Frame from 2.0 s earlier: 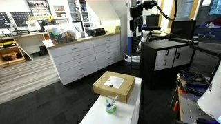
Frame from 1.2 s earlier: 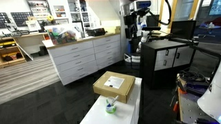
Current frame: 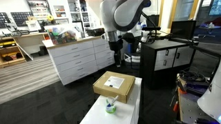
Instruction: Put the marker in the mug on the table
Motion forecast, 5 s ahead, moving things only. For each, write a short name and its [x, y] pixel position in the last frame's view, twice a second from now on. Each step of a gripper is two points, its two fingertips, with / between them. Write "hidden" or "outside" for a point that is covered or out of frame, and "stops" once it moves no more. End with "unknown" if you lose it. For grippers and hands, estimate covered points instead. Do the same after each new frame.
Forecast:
marker with blue cap: [113, 102] [113, 102] [113, 102] [113, 102] [113, 102] [113, 102] [113, 102] [113, 102] [112, 104] [111, 102] [109, 99]
gripper: [120, 62]/[120, 69] [119, 73]/[120, 80] [119, 81]/[121, 89] [119, 81]/[121, 89] [118, 87]/[121, 96] [117, 92]/[121, 100] [117, 96]/[121, 104] [117, 98]/[119, 103] [117, 99]/[118, 101] [117, 97]/[118, 99] [115, 92]/[116, 94]

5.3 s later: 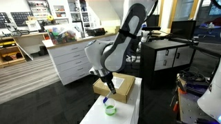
marker with blue cap: [108, 96] [103, 98] [99, 103] [97, 111] hidden hidden hidden hidden hidden hidden hidden
gripper: [113, 91]/[114, 93] [108, 91]/[109, 94] [105, 96]/[106, 98] [104, 105]/[105, 108] [103, 118]/[104, 122] [104, 123]/outside [109, 121]/outside [110, 117]/outside stops

